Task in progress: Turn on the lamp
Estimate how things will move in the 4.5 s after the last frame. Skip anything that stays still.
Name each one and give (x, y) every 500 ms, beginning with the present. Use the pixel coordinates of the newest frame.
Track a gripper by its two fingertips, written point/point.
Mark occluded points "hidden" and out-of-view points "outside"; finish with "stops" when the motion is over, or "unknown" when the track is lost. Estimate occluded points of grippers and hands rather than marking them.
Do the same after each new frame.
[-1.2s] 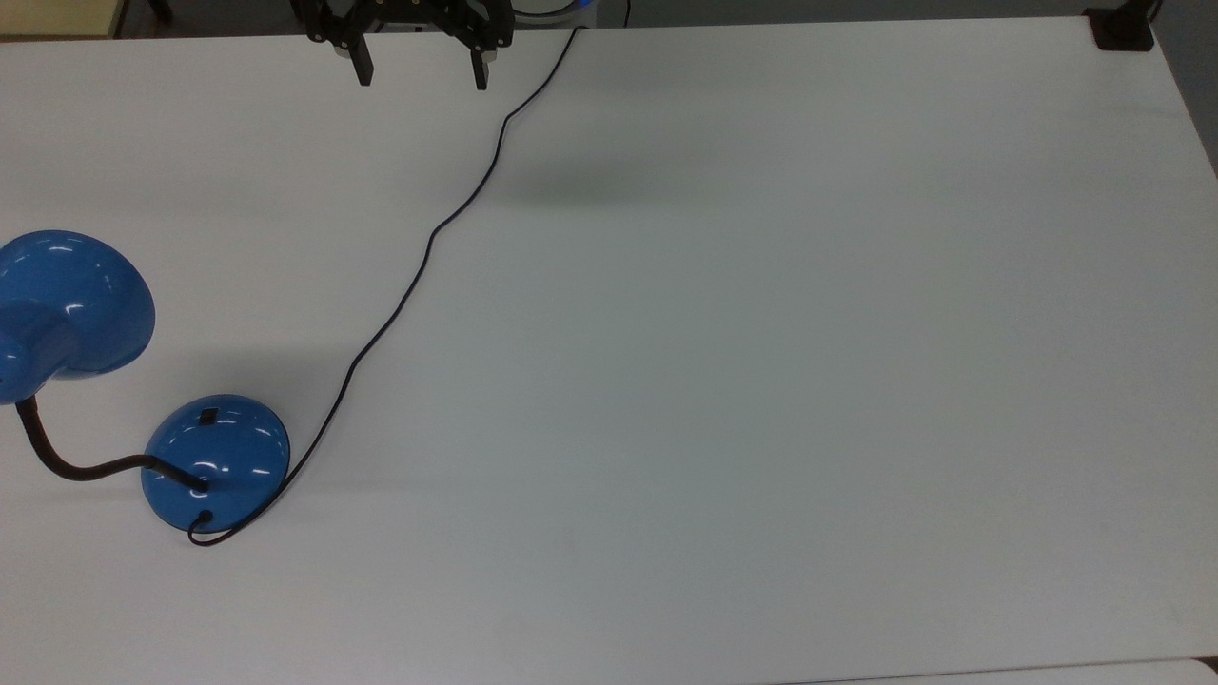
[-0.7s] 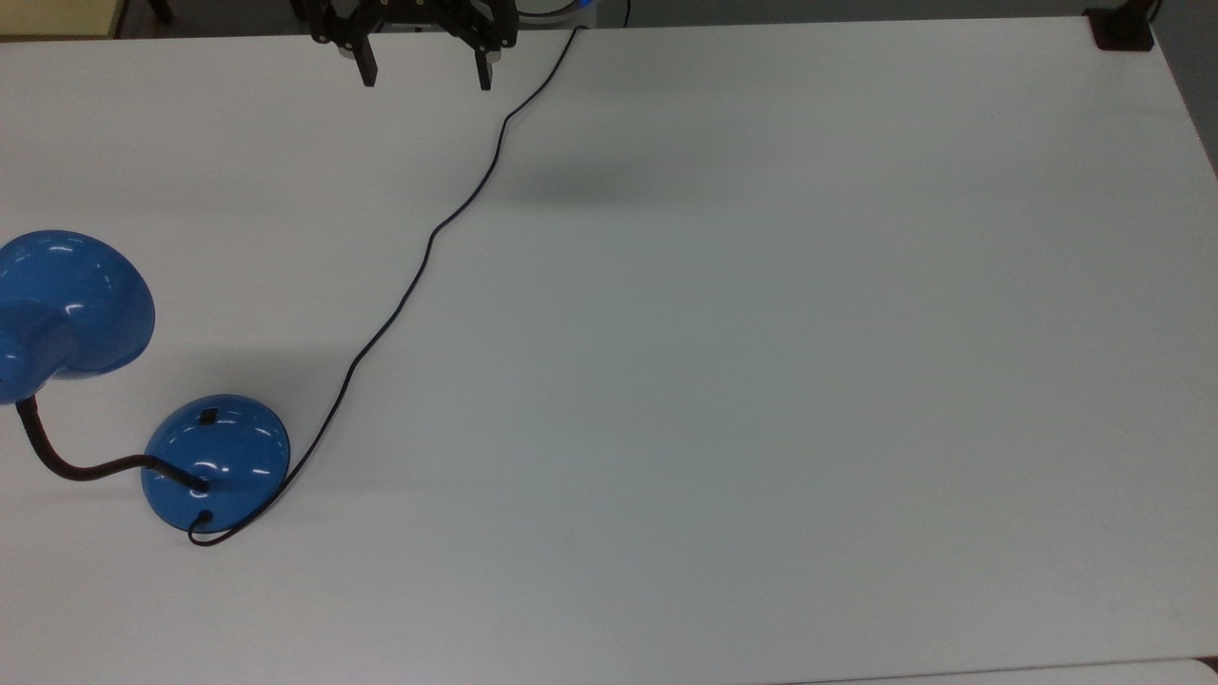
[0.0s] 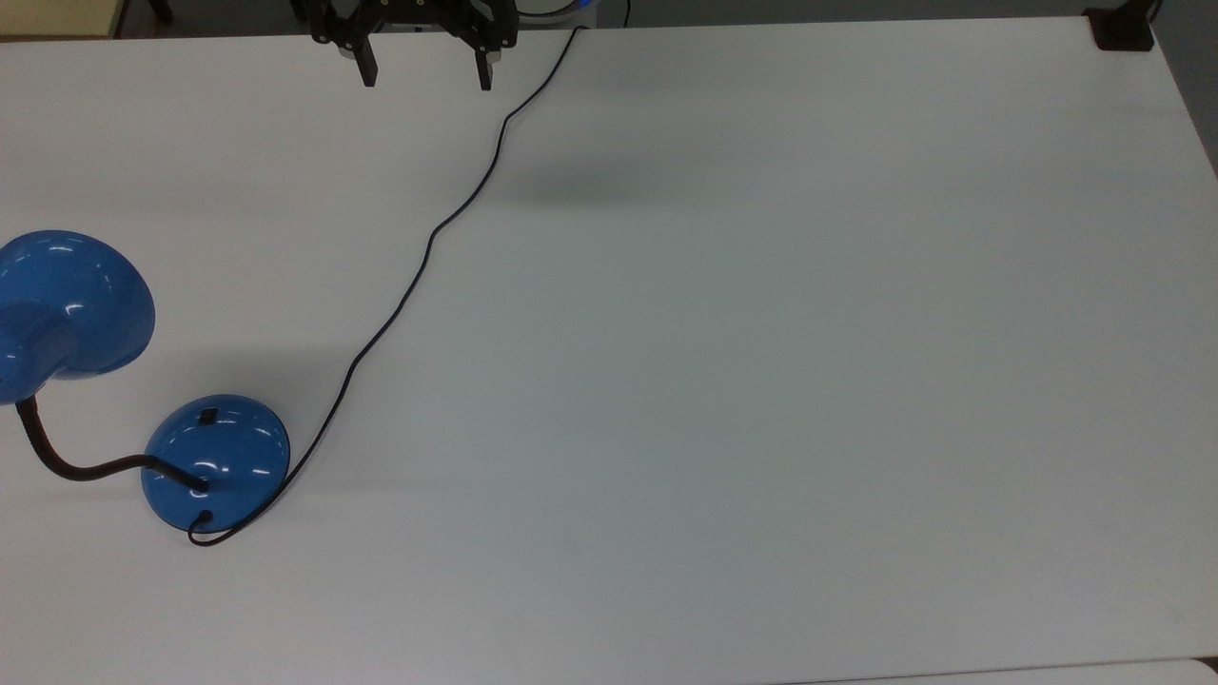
gripper: (374, 80)/(480, 83) (359, 94)/(464, 79) (279, 166)/(328, 165) (232, 314)/(233, 314) (196, 378)/(197, 379) (180, 410)/(181, 410) (194, 418)/(194, 418) (193, 425)/(194, 425) (190, 401)/(193, 402) (218, 282)/(279, 289)

